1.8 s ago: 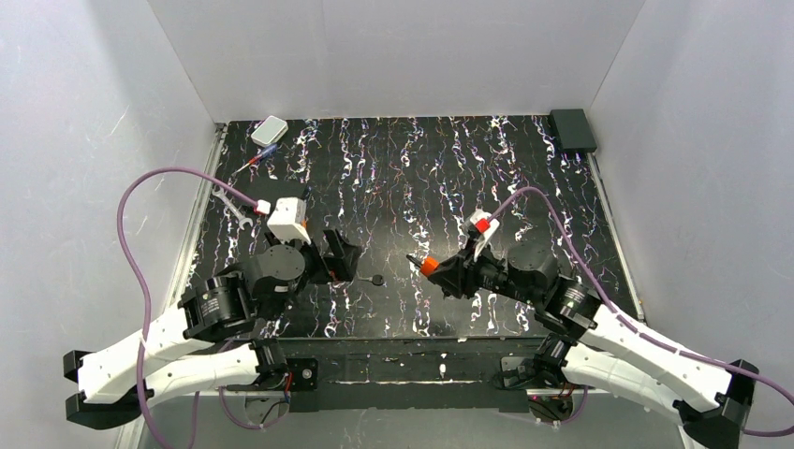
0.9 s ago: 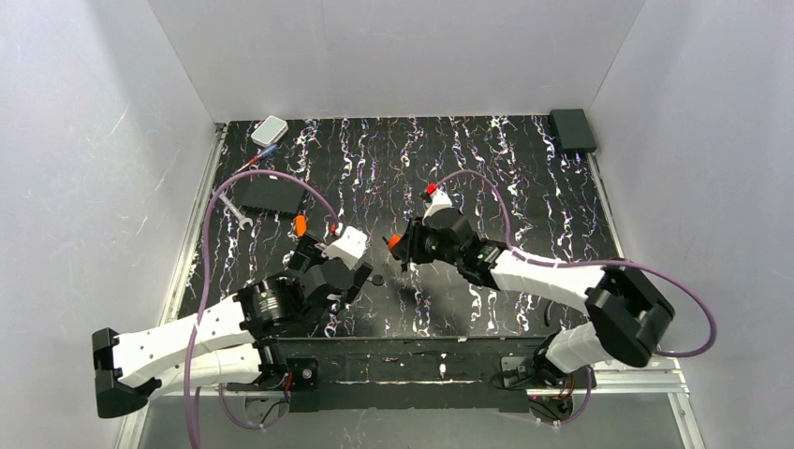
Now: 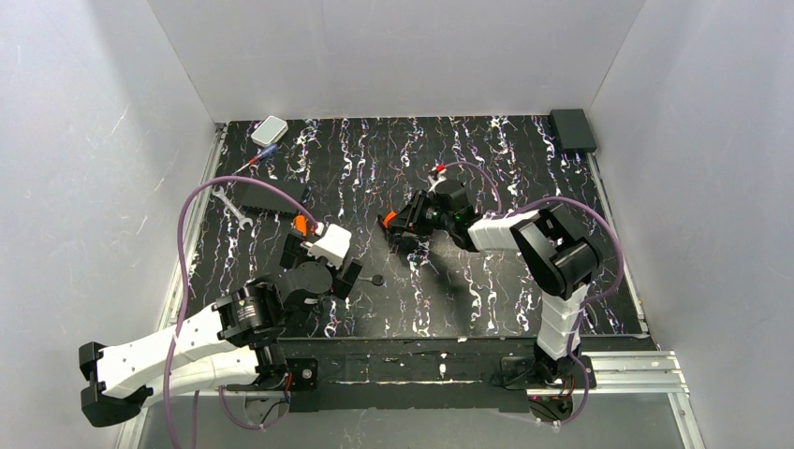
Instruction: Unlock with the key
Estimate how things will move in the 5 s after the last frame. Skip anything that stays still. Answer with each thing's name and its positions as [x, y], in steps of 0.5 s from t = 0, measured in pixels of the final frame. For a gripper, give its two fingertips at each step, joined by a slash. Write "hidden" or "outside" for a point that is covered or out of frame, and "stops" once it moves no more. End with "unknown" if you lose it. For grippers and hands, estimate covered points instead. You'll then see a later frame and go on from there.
black-headed key: [372, 280] [372, 280] [372, 280] [372, 280] [372, 280] [372, 280] hidden hidden hidden [385, 284] [393, 282]
robot's left gripper: [313, 242]/[349, 263] [313, 242]/[349, 263] [311, 241]/[348, 261] [309, 241]/[346, 261] [295, 240]/[334, 257] [290, 239]/[329, 254] [288, 238]/[328, 254] [288, 238]/[328, 254] [290, 239]/[330, 255] [313, 248]/[349, 265] [357, 261]/[386, 269]
robot's right gripper: [389, 221]/[395, 224] [392, 214]/[398, 217] [398, 192]/[414, 201] [403, 187]/[426, 184] [375, 269]/[389, 246] [373, 298]/[382, 274] [372, 289]/[377, 276] [373, 287]/[376, 278] [388, 297]/[392, 289] [389, 289]/[394, 280] [396, 286]/[401, 278]

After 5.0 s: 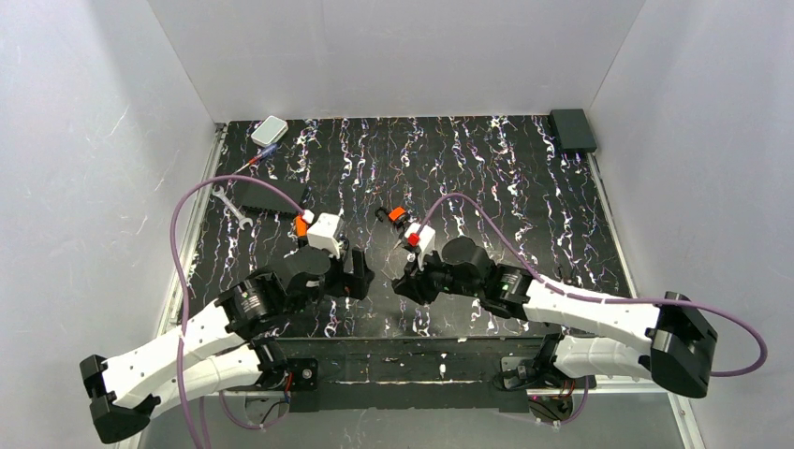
black-headed key: [393, 282] [396, 282] [396, 282] [396, 282] [395, 282] [396, 284] [397, 283] [396, 282] [401, 283] [420, 286] [434, 297]
robot's left gripper: [342, 261]/[374, 273] [376, 265]/[396, 267] [397, 264]/[398, 264] [399, 266]/[399, 266] [399, 265]/[399, 265] [400, 267]/[400, 267] [400, 266]/[400, 266] [396, 263]/[397, 264] [351, 263]/[376, 267] [332, 254]/[367, 267] [320, 255]/[351, 266]
robot's right gripper: [395, 288]/[400, 280] [397, 288]/[402, 279] [398, 287]/[403, 278] [399, 302]/[415, 272] [397, 304]/[408, 279] [394, 299]/[399, 282] [394, 292]/[396, 285] [395, 288]/[395, 288] [408, 291]/[409, 291] [427, 298]/[428, 298] [437, 305]/[437, 305]

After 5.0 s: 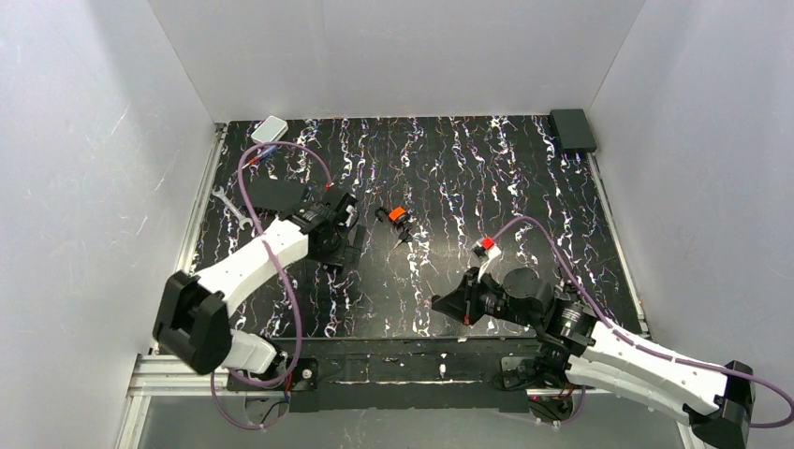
black-headed key: [434, 296] [435, 299] [432, 299] [434, 295] [435, 295] [434, 298] [433, 299] [433, 299] [425, 297] [413, 295] [405, 291]
black padlock: hidden hidden hidden [340, 254] [348, 269] [350, 278] stops
robot's left gripper: [317, 255]/[350, 266] [324, 248]/[352, 257] [331, 260]/[347, 265] [334, 282]/[352, 279] [349, 280]/[364, 274] [349, 286]/[364, 279] [339, 292]/[355, 284] [334, 285]/[360, 275] [354, 260]/[371, 258] [376, 275]/[391, 273] [393, 275]/[401, 275]
robot's right gripper: [434, 303]/[434, 303] [435, 306]/[435, 306] [431, 305]/[431, 305] [434, 302]/[435, 302] [434, 302]/[434, 302] [432, 305]/[433, 305] [432, 306]/[432, 306] [431, 306]/[432, 306] [417, 305]/[418, 305] [409, 302]/[410, 302] [402, 299]/[403, 299]

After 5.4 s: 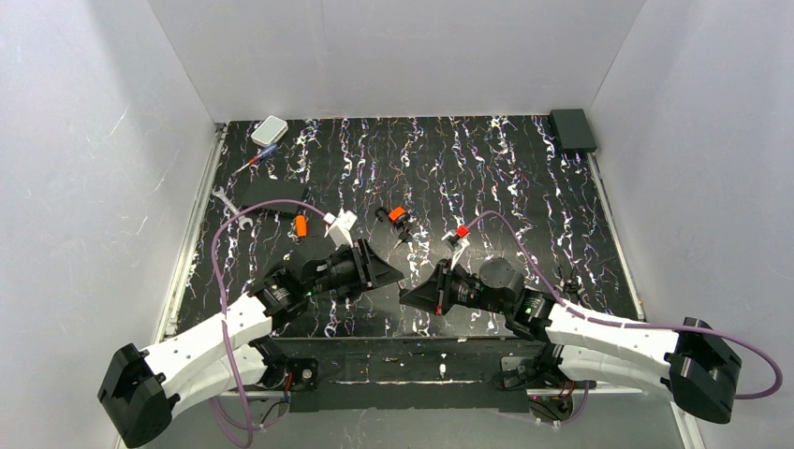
black-headed key: [402, 290] [401, 291] [401, 296] [402, 296] [402, 298] [403, 297] [404, 296] [404, 296] [407, 293] [412, 293] [418, 296]
robot's left gripper: [396, 276]/[402, 276] [405, 276]/[405, 276] [403, 281]/[403, 281] [398, 283]/[398, 283] [399, 286]/[399, 286] [400, 288]/[400, 288] [402, 287]/[402, 287] [402, 287]/[402, 287] [401, 288]/[402, 286] [371, 301]/[394, 277] [329, 286]/[362, 273]
robot's right gripper: [401, 298]/[401, 298] [401, 298]/[401, 298] [402, 295]/[416, 278] [413, 310]/[427, 282] [407, 316]/[418, 288] [401, 311]/[410, 289] [401, 306]/[408, 290] [401, 302]/[405, 293] [403, 297]/[405, 293] [409, 292]/[409, 291] [418, 295]/[419, 295]

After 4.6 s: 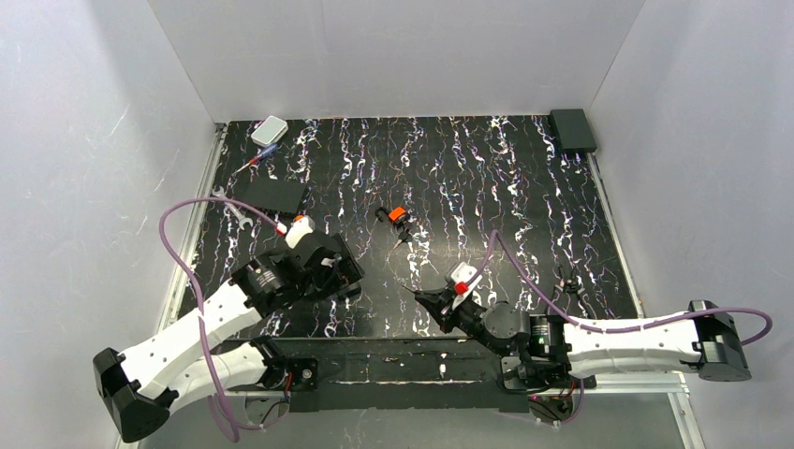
black-headed key: [413, 293] [421, 297] [433, 303] [435, 305] [436, 305] [436, 306] [430, 307] [424, 309] [422, 310] [418, 308] [408, 306]
black padlock: [349, 284] [349, 284] [349, 284] [349, 284] [349, 284] [349, 284] [355, 284] [365, 286] [373, 285] [378, 282] [381, 281]
robot's left gripper: [333, 288]/[365, 274] [328, 274]/[365, 273] [330, 281]/[364, 281] [332, 293]/[363, 288] [342, 292]/[361, 287] [344, 293]/[362, 287] [353, 294]/[369, 285] [367, 297]/[380, 286] [375, 295]/[387, 283] [382, 292]/[393, 280] [385, 292]/[396, 279]
robot's right gripper: [417, 294]/[418, 294] [425, 299]/[425, 299] [434, 305]/[434, 305] [437, 308]/[437, 307] [437, 308]/[437, 308] [437, 309]/[437, 309] [428, 310]/[429, 310] [424, 310]/[424, 310] [425, 312]/[425, 312] [414, 310]/[414, 309] [406, 306]/[407, 306]

